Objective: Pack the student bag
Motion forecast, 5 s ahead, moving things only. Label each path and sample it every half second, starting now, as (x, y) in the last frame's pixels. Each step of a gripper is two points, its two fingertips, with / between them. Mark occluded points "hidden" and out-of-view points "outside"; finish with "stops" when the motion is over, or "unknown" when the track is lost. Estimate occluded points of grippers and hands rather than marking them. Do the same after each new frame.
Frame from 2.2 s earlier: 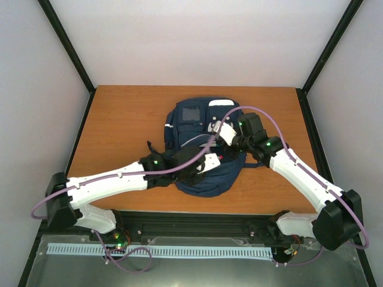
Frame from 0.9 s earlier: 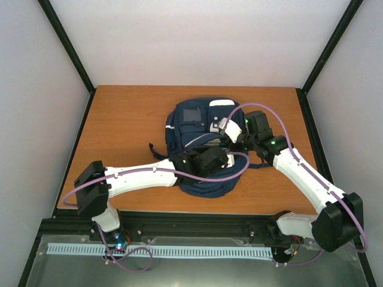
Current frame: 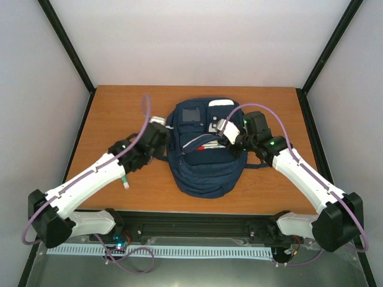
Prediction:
green and white glue stick: (124, 179) (124, 179) (124, 179) (124, 179) (127, 178) (128, 177) (138, 172) (192, 155) (215, 154) (217, 149) (219, 150)
robot's left gripper: (148, 137)/(160, 139) (121, 168)/(137, 162) (119, 179)/(133, 171) (122, 180)/(131, 174) (125, 178)/(129, 175) (125, 178)/(130, 175) (132, 171)/(135, 169) (194, 154)/(197, 156) (218, 159)/(220, 163) (218, 150)/(220, 158) (197, 142)/(207, 155)

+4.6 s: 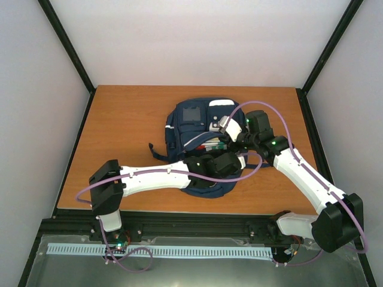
navy blue backpack: (206, 147) (208, 148) (210, 148) (214, 148) (214, 148) (213, 147) (213, 146) (211, 145) (207, 144) stops
robot's left gripper: (218, 149)/(220, 158) (186, 139)/(199, 149) (185, 155)/(196, 162) (188, 159)/(197, 165) (184, 167)/(191, 172) (187, 173)/(193, 177) (190, 172)/(190, 172) (194, 176)/(194, 176) (210, 184)/(210, 184) (225, 181)/(227, 183) (211, 172)/(219, 179)
robot's right gripper: (220, 138)/(221, 137) (223, 144)/(223, 142) (236, 153)/(240, 145) (228, 166)/(230, 149) (220, 165)/(224, 158) (219, 163)/(224, 155) (219, 162)/(223, 155) (218, 163)/(222, 156) (217, 161)/(222, 155) (233, 153)/(240, 147) (237, 173)/(243, 164)

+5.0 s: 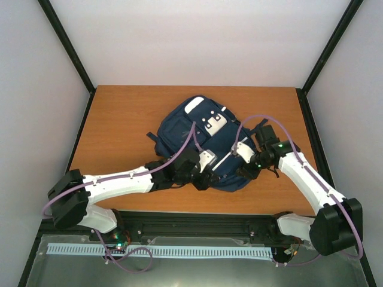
navy blue backpack: (205, 143) (205, 142) (205, 141) (204, 141) (203, 139) (202, 137) stops
robot's left gripper: (210, 171)/(218, 178) (200, 168)/(210, 173) (201, 169)/(212, 173) (193, 163)/(205, 167) (190, 162)/(202, 165) (190, 163)/(202, 166) stops
robot's right gripper: (236, 174)/(242, 165) (232, 172)/(238, 165) (233, 165)/(241, 157) (223, 176)/(230, 169) (224, 171)/(229, 165) (222, 170)/(227, 165) (229, 161)/(232, 158) (224, 167)/(230, 161) (227, 163)/(233, 156) (227, 158)/(235, 150) (224, 164)/(232, 155)

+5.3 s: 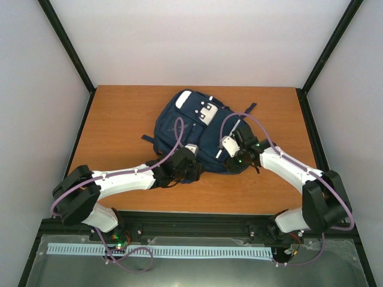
navy blue backpack: (200, 135) (200, 135) (200, 135) (200, 135) (200, 135) (200, 135) (200, 135) (199, 137) (196, 142) (193, 145) (191, 145)
robot's left gripper: (191, 165)/(202, 168) (187, 164)/(199, 166) (190, 165)/(202, 167) (196, 162)/(208, 164) (206, 165)/(217, 162) (216, 162)/(225, 158) (222, 160)/(223, 159) (218, 162)/(219, 162) (197, 172)/(197, 172) (185, 178)/(185, 178) (184, 177)/(184, 177)
robot's right gripper: (224, 167)/(234, 157) (228, 165)/(234, 160) (228, 167)/(230, 164) (232, 164)/(233, 163) (233, 164)/(233, 163) (232, 164)/(232, 164) (233, 165)/(233, 165) (238, 162)/(238, 161) (242, 157)/(242, 156) (238, 149)/(239, 149) (234, 145)/(235, 143)

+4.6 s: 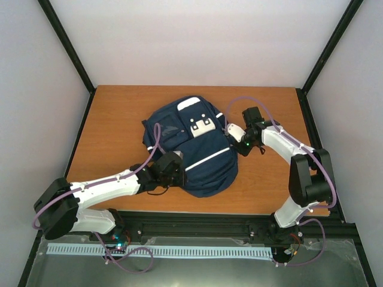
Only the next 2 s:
robot's left gripper: (185, 178)/(185, 178) (180, 178)/(184, 178) (168, 161)/(186, 165) (143, 130)/(167, 133) (131, 136)/(154, 135)
robot's right gripper: (236, 148)/(237, 148) (234, 141)/(238, 137) (242, 129)/(253, 120) (247, 120)/(269, 108) (255, 123)/(280, 120)

